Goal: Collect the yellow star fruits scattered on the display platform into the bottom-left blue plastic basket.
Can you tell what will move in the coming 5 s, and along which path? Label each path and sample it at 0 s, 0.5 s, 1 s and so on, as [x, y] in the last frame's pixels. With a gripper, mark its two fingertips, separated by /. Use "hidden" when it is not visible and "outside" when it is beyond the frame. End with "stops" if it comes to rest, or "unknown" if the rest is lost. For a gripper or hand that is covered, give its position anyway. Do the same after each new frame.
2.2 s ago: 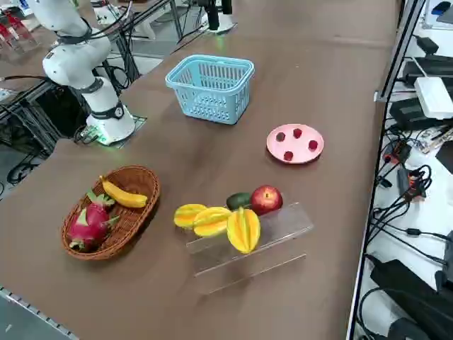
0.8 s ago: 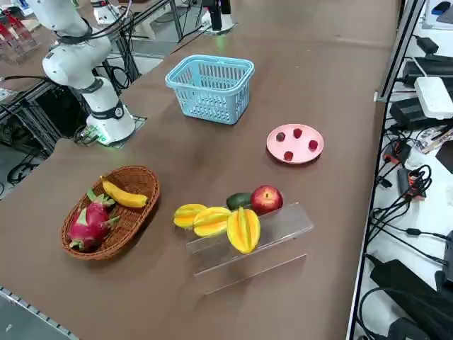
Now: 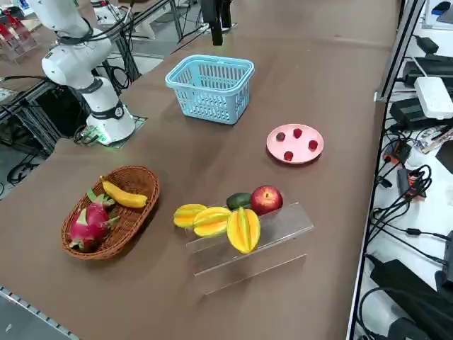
gripper: [218, 44]/[228, 27] [216, 62]/[229, 43] [217, 75]/[237, 56] [210, 100]/[243, 80] [207, 151]/[247, 136] [211, 192]/[248, 184] [214, 208]/[247, 203] [215, 215]/[244, 211] [223, 218]/[250, 214] [230, 219]/[257, 214] [231, 223]/[258, 219]

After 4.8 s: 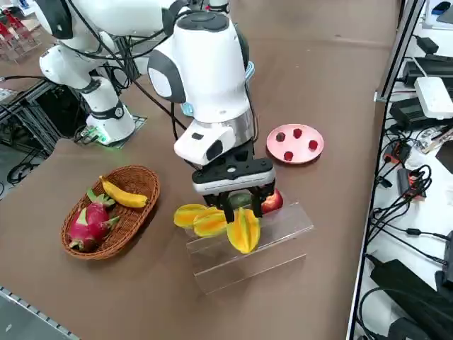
large yellow star fruit: [243, 230] [243, 230] [243, 230] [242, 228] [241, 227] [240, 181] [241, 134] [243, 86] [240, 61] [234, 57] [221, 74]
gripper: [231, 221]/[258, 216] [231, 224]/[258, 220] [233, 226]/[255, 223] [240, 226]/[249, 225] [236, 222]/[245, 221] [235, 175]/[244, 172] [245, 100]/[253, 97] [245, 71]/[251, 68] [241, 47]/[245, 44] [234, 54]/[237, 51] [224, 64]/[228, 60]

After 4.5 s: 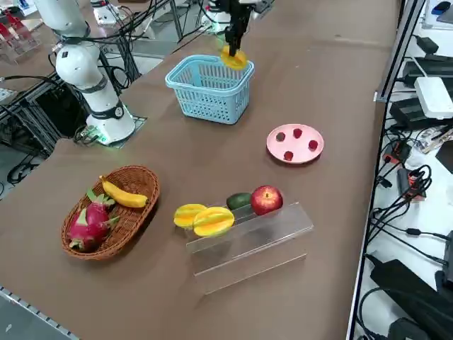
large yellow star fruit: [234, 57] [221, 74] [209, 90] [202, 98] [202, 98] [202, 98] hidden hidden hidden hidden hidden
gripper: [234, 54]/[237, 51] [224, 64]/[228, 60] [221, 61]/[230, 51] [221, 61]/[227, 48] [218, 95]/[219, 77] [216, 142]/[215, 122] [215, 182]/[210, 159] [217, 213]/[210, 191] [222, 220]/[214, 198] [219, 222]/[213, 203] [218, 225]/[213, 208]

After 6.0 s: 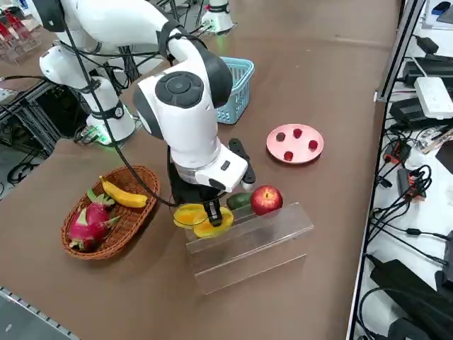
medium yellow star fruit: [213, 222] [214, 207] [216, 192] [218, 160] [221, 109] [222, 69] [220, 59] [220, 71] [221, 90] [222, 108] [222, 108]
gripper: [216, 223]/[214, 216] [216, 223]/[214, 216] [216, 206]/[214, 199] [225, 150]/[224, 143] [229, 96]/[230, 90] [224, 61]/[227, 57] [222, 51]/[226, 48] [217, 62]/[221, 61] [217, 67]/[225, 62] [214, 64]/[227, 54] [205, 83]/[218, 70]

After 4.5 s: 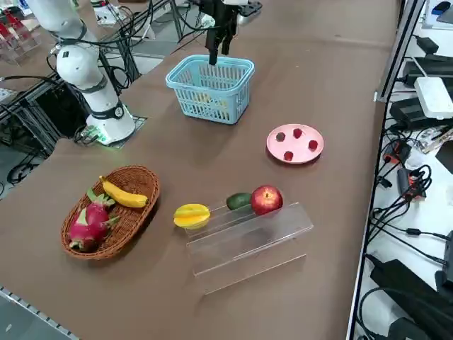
small yellow star fruit: [192, 216] [192, 216] [192, 216] [192, 216] [192, 216] [192, 216] [192, 216] [192, 216] [192, 216] [197, 195] [203, 168]
gripper: [214, 64]/[227, 54] [205, 83]/[218, 70] [195, 128]/[208, 111] [192, 173]/[204, 152] [186, 203]/[196, 181] [187, 213]/[196, 191] [189, 218]/[197, 197] [189, 221]/[197, 201] [191, 219]/[196, 206] [193, 216]/[195, 210] [199, 207]/[201, 201]

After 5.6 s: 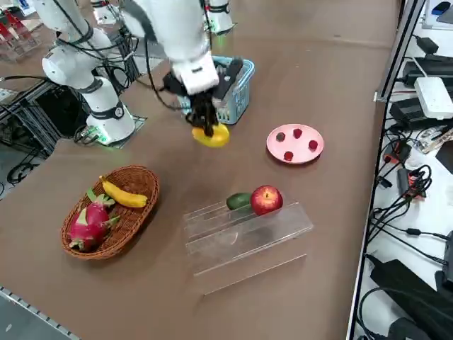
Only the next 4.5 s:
small yellow star fruit: [211, 134] [215, 104] [219, 75] [222, 59] [221, 87] [223, 101] [226, 100] stops
gripper: [211, 137]/[214, 131] [221, 85]/[225, 81] [228, 54]/[232, 51] [223, 53]/[227, 51] [222, 57]/[234, 51] [227, 46]/[243, 37] [227, 47]/[241, 34] [219, 55]/[234, 39] [221, 44]/[237, 28] [215, 41]/[232, 25]

